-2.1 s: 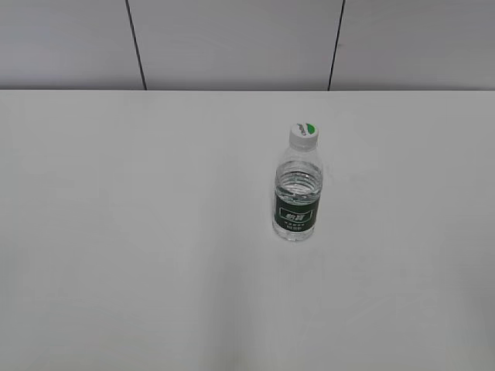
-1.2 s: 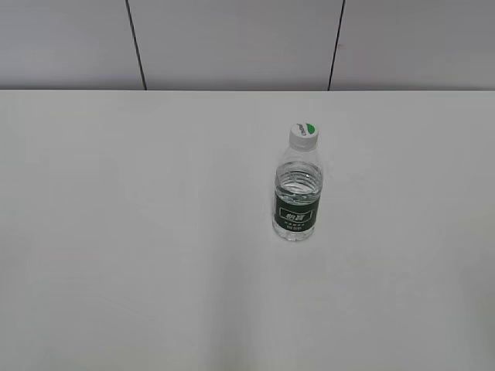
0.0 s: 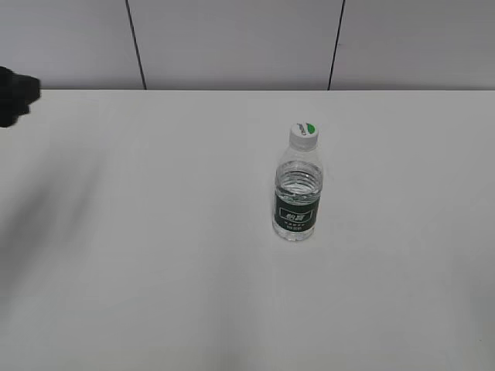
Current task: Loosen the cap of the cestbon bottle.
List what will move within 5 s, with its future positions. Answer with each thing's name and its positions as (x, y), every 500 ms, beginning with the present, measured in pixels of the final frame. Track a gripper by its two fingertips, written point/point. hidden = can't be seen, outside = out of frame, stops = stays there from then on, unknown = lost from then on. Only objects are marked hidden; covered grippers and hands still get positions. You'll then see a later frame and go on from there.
robot's left gripper: outside/(34, 80) (114, 120)/(141, 131) (196, 164)/(212, 179) (233, 169)/(242, 184) (246, 171)/(259, 199) (269, 179)/(281, 213) (300, 176)/(313, 210) (317, 185)/(330, 220) (314, 192)/(326, 221) (314, 191)/(325, 217) (316, 196)/(325, 224)

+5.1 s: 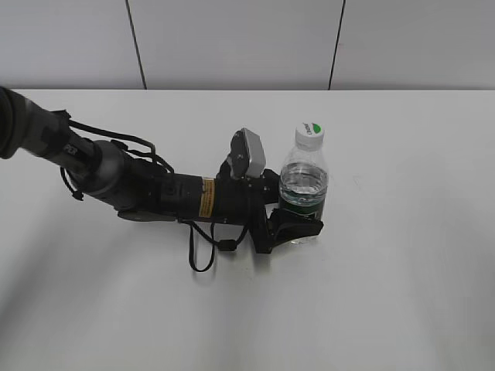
robot's right gripper: outside (442, 67)/(474, 80) (325, 102)/(362, 104) (302, 111)/(336, 111) (291, 129)/(327, 132) (285, 116)/(321, 120) (291, 135)/(327, 138) (294, 136)/(324, 139) (303, 139)/(321, 136) (307, 145)/(315, 130) (285, 117)/(328, 121)

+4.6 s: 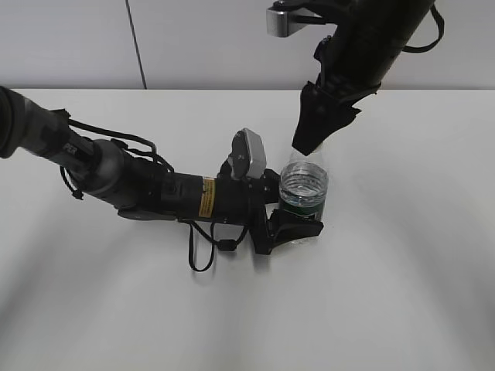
robot's right gripper: (301, 147)/(316, 128) (287, 122)/(330, 128) (300, 135)/(321, 137) (311, 141)/(318, 130) (295, 128)/(328, 117) (285, 135)/(327, 142) (301, 140)/(322, 140) (308, 146)/(314, 134) (294, 145)/(323, 130) (281, 109)/(325, 113) (286, 117)/(329, 115)

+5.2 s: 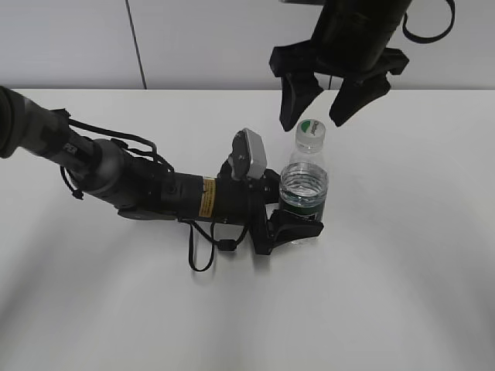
robot's right gripper: (289, 125)/(330, 122) (300, 138)/(323, 136) (307, 143)/(315, 130) (292, 149)/(308, 125) (286, 130)/(328, 128) (291, 139)/(327, 136) (297, 144)/(318, 140) (304, 150)/(310, 135) (306, 150)/(311, 134) (308, 150)/(310, 134) (307, 147)/(308, 131)

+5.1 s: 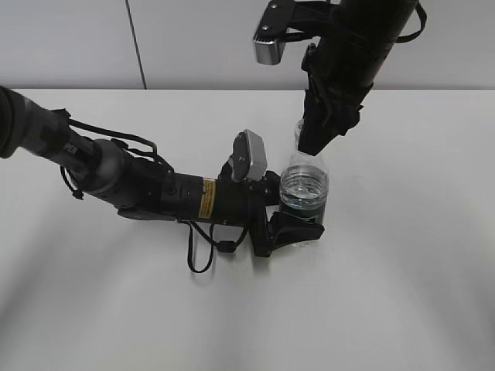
white and green bottle cap: (309, 131) (309, 131) (309, 131) (308, 126) (304, 111) (364, 140) (424, 168) (430, 199) (402, 229) (398, 237) (395, 243)
robot's right gripper: (307, 147)/(308, 131) (307, 148)/(307, 132) (309, 149)/(306, 132) (311, 145)/(306, 127) (305, 129)/(305, 112) (348, 102)/(361, 92) (424, 140)/(443, 136) (404, 205)/(425, 205) (385, 239)/(406, 240) (383, 246)/(403, 248) (375, 246)/(410, 250)

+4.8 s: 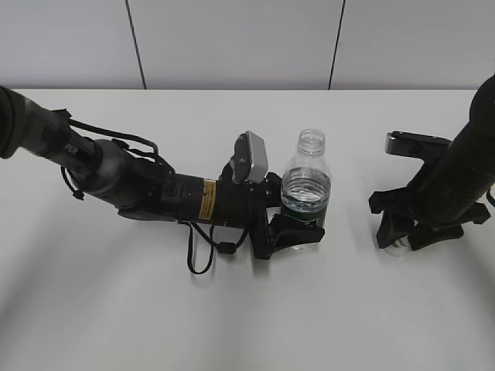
robot's left gripper: (319, 200)/(327, 230) (318, 201)/(327, 238) (308, 207)/(317, 247) (279, 188)/(287, 226) (213, 154)/(234, 186) (130, 165)/(173, 182) (89, 140)/(140, 153) outside/(7, 166) outside stops
robot's right gripper: (379, 246)/(406, 249) (374, 247)/(413, 251) (378, 217)/(419, 220) (380, 219)/(421, 222) (386, 213)/(429, 217) (410, 199)/(456, 202) (456, 211)/outside outside outside stops

